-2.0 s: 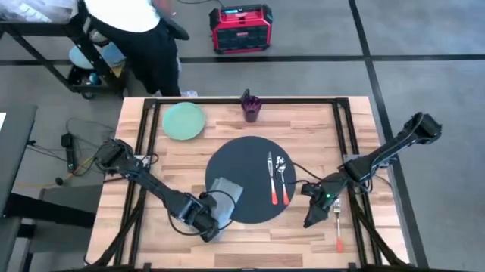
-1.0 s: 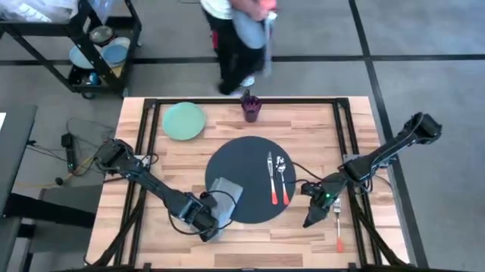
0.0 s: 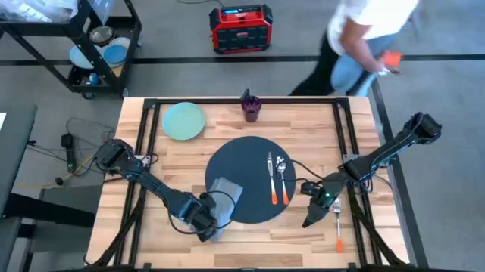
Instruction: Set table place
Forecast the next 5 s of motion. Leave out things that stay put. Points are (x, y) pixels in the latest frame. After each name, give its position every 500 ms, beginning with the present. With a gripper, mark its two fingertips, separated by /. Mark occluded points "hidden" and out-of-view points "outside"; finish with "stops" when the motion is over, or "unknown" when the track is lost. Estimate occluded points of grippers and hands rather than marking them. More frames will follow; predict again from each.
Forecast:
left gripper: (208, 228)/(205, 230) (208, 228)/(205, 230) (207, 229)/(204, 231) (206, 231)/(203, 233) (205, 232)/(201, 235) (203, 232)/(198, 236) (203, 232)/(196, 236) (219, 218)/(212, 225) (240, 196)/(234, 207) (231, 191)/(226, 202) (227, 191)/(222, 202)
right gripper: (302, 225)/(305, 228) (302, 225)/(305, 228) (302, 225)/(305, 228) (302, 225)/(305, 228) (302, 225)/(305, 228) (302, 226)/(305, 228) (300, 224)/(303, 227) (299, 213)/(303, 217) (313, 207)/(321, 215) (330, 219)/(340, 230) (326, 230)/(339, 239)

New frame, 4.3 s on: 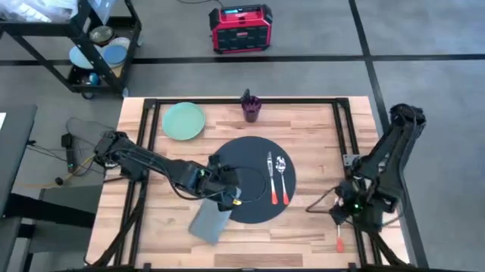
right gripper: (330, 212)/(339, 224) (330, 230)/(343, 240) (320, 230)/(333, 238) (316, 229)/(331, 236) (325, 232)/(339, 238) (327, 230)/(343, 235) (330, 230)/(345, 233) (331, 228)/(343, 232) (332, 227)/(342, 230) (333, 226)/(339, 229) (325, 223)/(330, 226)

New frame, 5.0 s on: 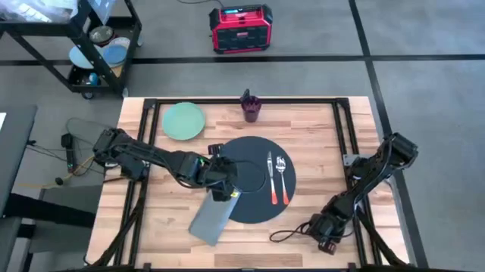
left gripper: (230, 182)/(227, 193) (231, 182)/(227, 193) (232, 182)/(228, 193) (231, 184)/(226, 195) (229, 186)/(224, 197) (227, 188)/(222, 199) (226, 189)/(221, 200) (225, 190)/(220, 201) (221, 193)/(215, 204) (217, 196)/(210, 206) (215, 196)/(208, 207)
right gripper: (325, 223)/(330, 226) (319, 221)/(324, 224) (318, 223)/(324, 227) (317, 224)/(324, 231) (316, 225)/(324, 235) (316, 228)/(325, 240) (314, 225)/(324, 234) (313, 223)/(324, 231) (316, 223)/(324, 230) (317, 223)/(323, 227) (316, 221)/(321, 224)

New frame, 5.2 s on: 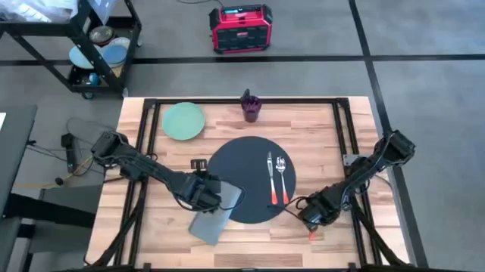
fork with orange handle: (322, 217) (318, 212) (312, 208) (311, 207) (311, 207) (311, 207) (311, 207) (311, 207) (311, 207) hidden hidden
left gripper: (215, 196)/(208, 207) (215, 196)/(208, 207) (215, 197)/(208, 208) (216, 198)/(209, 208) (218, 199)/(210, 209) (220, 201)/(211, 211) (218, 203)/(210, 213) (217, 206)/(209, 215) (217, 204)/(209, 215) (220, 195)/(212, 206) (222, 184)/(216, 194)
right gripper: (315, 219)/(320, 222) (311, 214)/(315, 217) (309, 207)/(319, 215) (330, 199)/(340, 210) (321, 193)/(329, 202) (303, 187)/(309, 194) (293, 196)/(299, 204) (282, 205)/(288, 215) (272, 206)/(279, 218) (279, 205)/(287, 219) (286, 208)/(295, 222)

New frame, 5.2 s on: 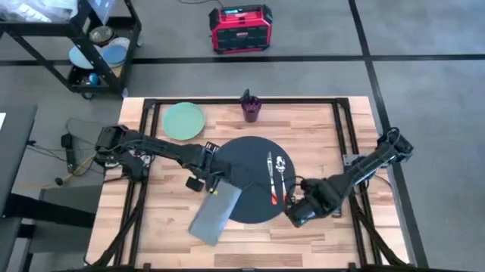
fork with orange handle: hidden hidden hidden (311, 207) (311, 207) (311, 207) (311, 207) hidden hidden (272, 203) hidden
left gripper: (224, 180)/(217, 189) (221, 175)/(216, 185) (218, 169)/(215, 180) (216, 164)/(214, 176) (216, 167)/(213, 178) (215, 170)/(212, 181) (215, 173)/(211, 183) (213, 175)/(210, 185) (210, 175)/(207, 185) (201, 165)/(200, 176) (189, 150)/(190, 157)
right gripper: (286, 209)/(296, 223) (290, 204)/(298, 217) (294, 199)/(300, 210) (298, 194)/(302, 204) (299, 198)/(304, 207) (301, 203)/(305, 210) (302, 207)/(307, 212) (305, 219)/(309, 223) (290, 216)/(292, 220) (252, 199)/(253, 203) (229, 202)/(230, 206)

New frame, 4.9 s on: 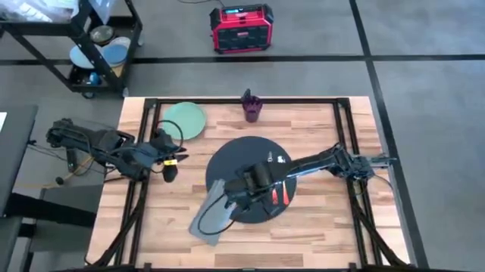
fork with orange handle: hidden hidden hidden (237, 230) (231, 217) (229, 212) stops
left gripper: (189, 149)/(189, 156) (190, 153)/(191, 160) (198, 163)/(197, 170) (205, 172)/(202, 178) (203, 171)/(201, 178) (199, 183)/(195, 190) (210, 187)/(206, 195) (226, 189)/(222, 197) (235, 193)/(232, 201) (237, 201)/(232, 208) (238, 208)/(233, 215)
right gripper: (228, 199)/(229, 203) (233, 214)/(234, 218) (231, 223)/(232, 227) (228, 229)/(230, 233) (223, 217)/(225, 221) (217, 199)/(221, 209) (248, 210)/(253, 222) (288, 227)/(294, 241) (312, 237)/(318, 253) stops

